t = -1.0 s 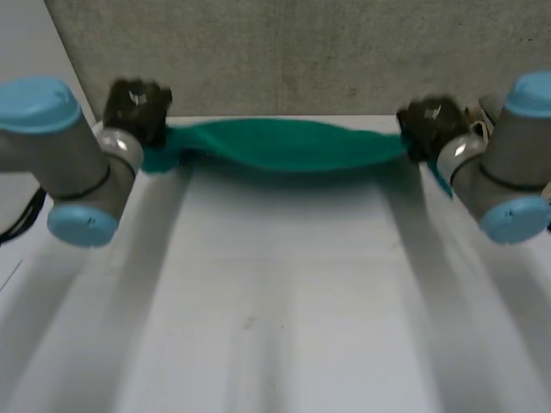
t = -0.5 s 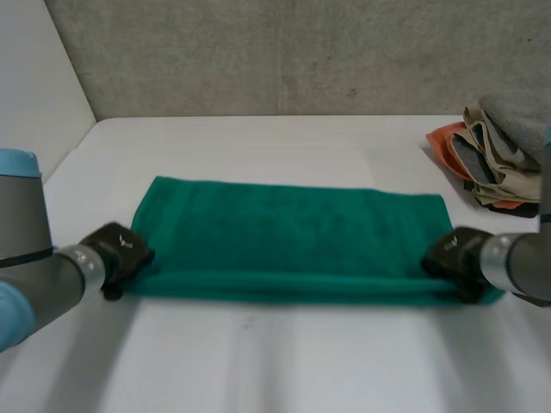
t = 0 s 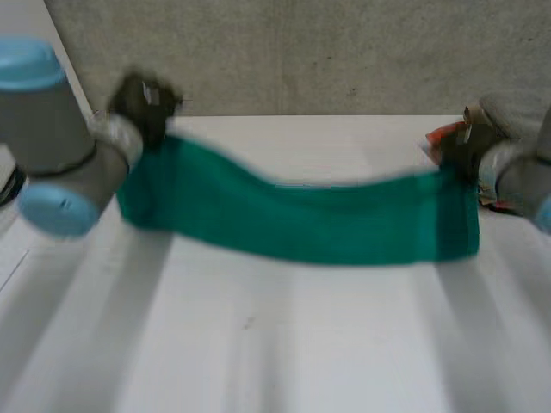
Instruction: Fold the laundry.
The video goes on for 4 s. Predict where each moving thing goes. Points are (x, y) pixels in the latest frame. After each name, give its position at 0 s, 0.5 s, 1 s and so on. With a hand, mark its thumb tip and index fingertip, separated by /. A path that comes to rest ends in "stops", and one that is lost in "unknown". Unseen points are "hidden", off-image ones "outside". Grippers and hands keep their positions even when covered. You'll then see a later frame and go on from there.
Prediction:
green towel: (294, 213) (280, 69) (280, 167) (281, 206) (282, 221) (282, 246) (288, 70) (279, 195) (281, 244)
left gloved robot hand: (165, 134)/(174, 123) (149, 65)/(150, 53) (146, 173)/(159, 143) (146, 219)/(162, 190) (144, 207)/(159, 185) (140, 183)/(155, 163) outside (116, 194)/(126, 179) (108, 226)/(128, 205)
right gloved robot hand: (446, 168)/(441, 156) (442, 77)/(437, 65) (424, 179)/(416, 167) (415, 222)/(406, 210) (419, 224)/(409, 212) (428, 224)/(418, 212) (467, 56)/(463, 45) (421, 214)/(413, 201) (443, 251)/(433, 242)

